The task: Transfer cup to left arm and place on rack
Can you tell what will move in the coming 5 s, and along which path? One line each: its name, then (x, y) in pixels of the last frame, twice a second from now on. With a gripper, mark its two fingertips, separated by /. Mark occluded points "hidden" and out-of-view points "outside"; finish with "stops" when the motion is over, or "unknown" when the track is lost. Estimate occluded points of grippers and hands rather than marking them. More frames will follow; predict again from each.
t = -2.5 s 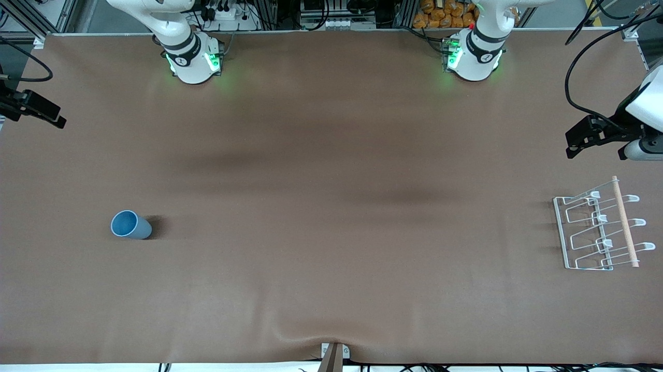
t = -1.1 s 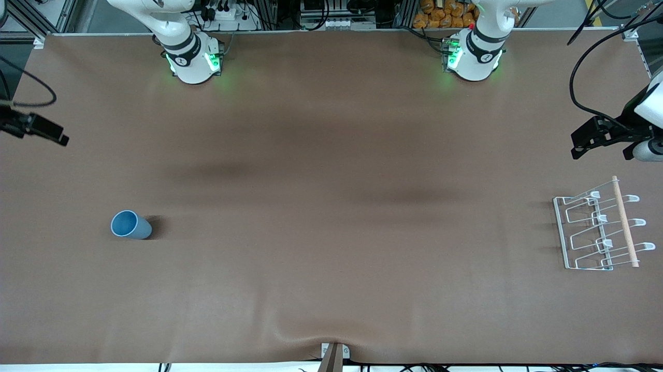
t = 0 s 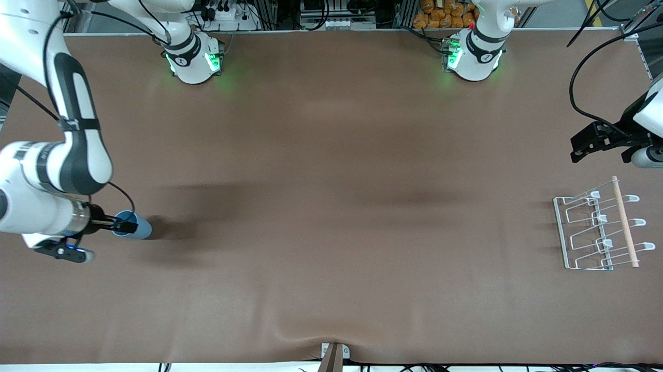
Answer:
blue plastic cup: (131, 225) (131, 225) (131, 225) (132, 225) (136, 226) (155, 233) (213, 227) (271, 208) (308, 195) (344, 187) (357, 181)
robot's left gripper: (574, 160)/(621, 160) (573, 160)/(620, 160) (573, 160)/(620, 160) (573, 160)/(620, 160) (572, 160)/(619, 160) (556, 160)/(594, 163) (536, 167)/(560, 167) (505, 168)/(517, 154) (474, 183)/(478, 154) (440, 189)/(445, 154) (419, 196)/(423, 158)
robot's right gripper: (104, 219)/(133, 227) (124, 218)/(151, 226) (129, 220)/(154, 228) (138, 223)/(148, 227) (142, 228)/(143, 228) (161, 234)/(163, 235) (218, 232)/(220, 233) (276, 215)/(277, 216) (308, 200)/(309, 201) (346, 196)/(347, 197) (356, 192)/(357, 194)

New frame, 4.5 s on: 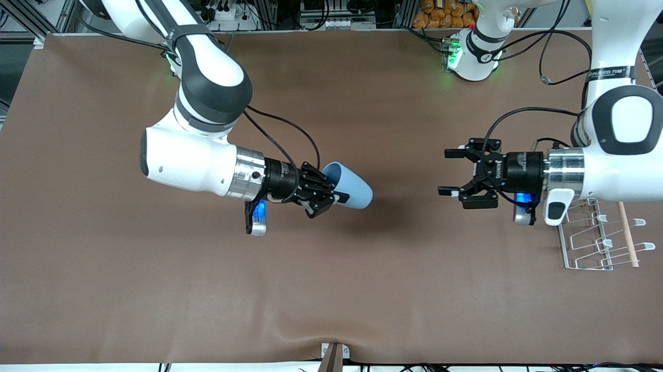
blue plastic cup: (347, 186) (358, 180) (371, 177) (373, 176) (374, 175) (377, 176) (379, 178) (381, 181) (385, 184) (400, 180) (428, 174)
robot's left gripper: (438, 189)/(443, 154) (418, 197)/(422, 158) (398, 200)/(401, 161) (390, 201)/(392, 162) (384, 207)/(386, 168) (377, 206)/(379, 170) (375, 202)/(377, 174) (378, 205)/(380, 176) (390, 208)/(393, 182) (403, 206)/(411, 182) (428, 199)/(443, 179)
robot's right gripper: (348, 195)/(349, 197) (357, 191)/(358, 193) (369, 187)/(370, 190) (371, 186)/(371, 188) (372, 185)/(372, 187) (375, 186)/(376, 188) (373, 189)/(374, 191) (371, 178)/(374, 199) (351, 167)/(356, 203) (277, 181)/(286, 215) (191, 191)/(211, 214)

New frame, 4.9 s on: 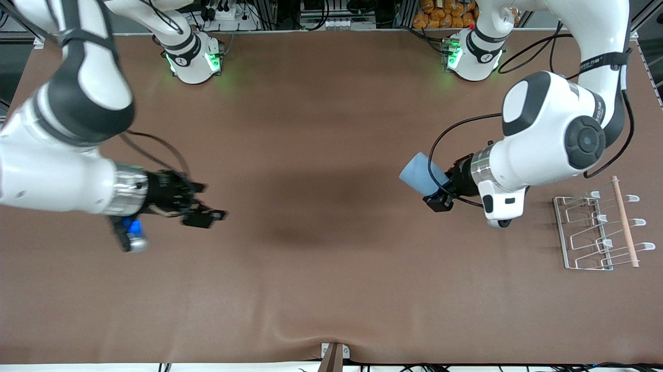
blue plastic cup: (424, 175) (452, 173) (489, 179) (523, 184) hidden hidden hidden hidden (624, 194) (624, 196) (617, 198)
robot's left gripper: (426, 200)/(439, 180) (454, 199)/(472, 181) (495, 207)/(516, 189) (536, 213)/(558, 195) (560, 213)/(581, 193) (591, 211)/(608, 188) (609, 212)/(617, 187) (617, 207)/(624, 183) (626, 206)/(633, 181) (627, 208)/(632, 183) (620, 210)/(624, 186)
robot's right gripper: (208, 189)/(227, 214) (113, 185)/(144, 198) (38, 154)/(77, 159) (24, 112)/(66, 117) (28, 108)/(70, 114) (22, 107)/(64, 112) (16, 106)/(59, 111) stops

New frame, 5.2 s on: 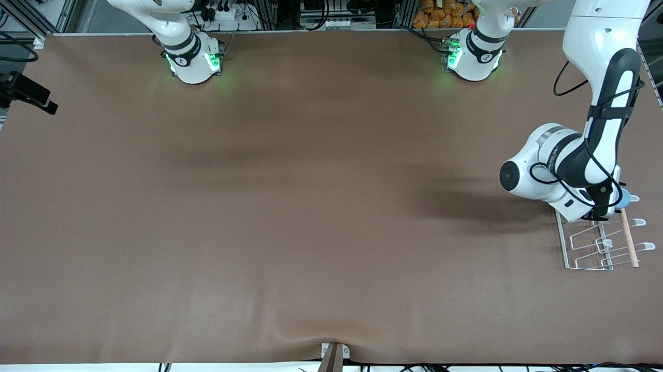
blue plastic cup: (613, 198) (605, 200) (599, 200) hidden hidden hidden (579, 206) hidden hidden hidden hidden
robot's left gripper: (618, 210)/(622, 186) (609, 212)/(612, 189) (604, 213)/(608, 190) (603, 216)/(608, 186) (611, 217)/(619, 185) (618, 216)/(632, 184) (607, 219)/(632, 189) (597, 221)/(626, 193) (571, 227)/(604, 204) (529, 219)/(564, 205) (525, 201)/(563, 193)

